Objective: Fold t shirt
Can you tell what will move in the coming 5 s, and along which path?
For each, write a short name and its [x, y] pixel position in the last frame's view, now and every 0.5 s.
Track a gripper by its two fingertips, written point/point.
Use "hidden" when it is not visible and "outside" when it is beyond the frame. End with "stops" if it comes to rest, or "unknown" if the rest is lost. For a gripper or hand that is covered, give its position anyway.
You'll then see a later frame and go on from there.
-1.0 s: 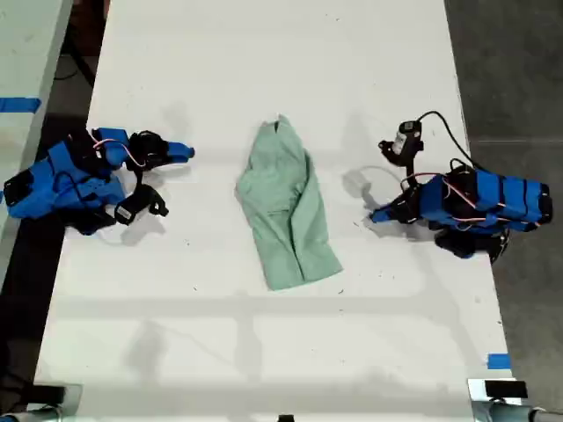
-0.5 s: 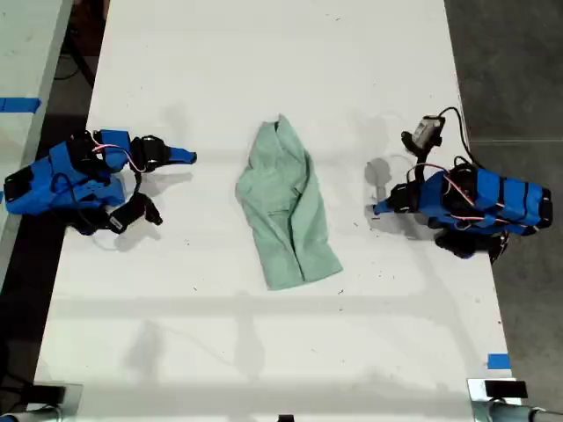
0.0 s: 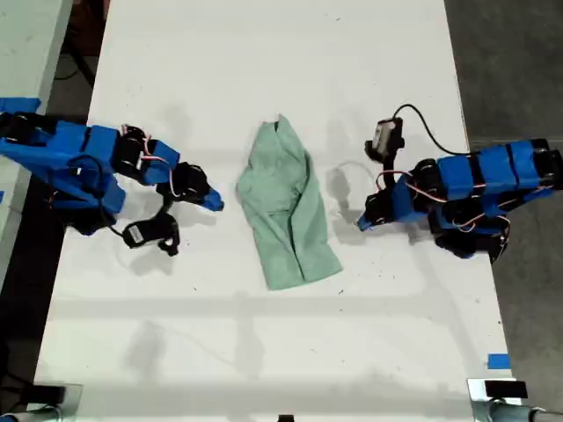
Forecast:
green t-shirt: [285, 208] [285, 208] [280, 215] [275, 197] [272, 181] stops
robot's left gripper: [224, 204]/[225, 204] [273, 268]/[288, 271] [274, 282]/[275, 283] [254, 263]/[254, 263] [249, 148]/[255, 148] [193, 73]/[198, 69] [199, 186]/[199, 186] [198, 199]/[200, 200] stops
robot's right gripper: [364, 223]/[363, 223] [346, 244]/[332, 248] [323, 262]/[321, 262] [302, 261]/[301, 261] [305, 147]/[297, 147] [366, 97]/[361, 96] [382, 218]/[381, 218] [377, 224]/[376, 225] stops

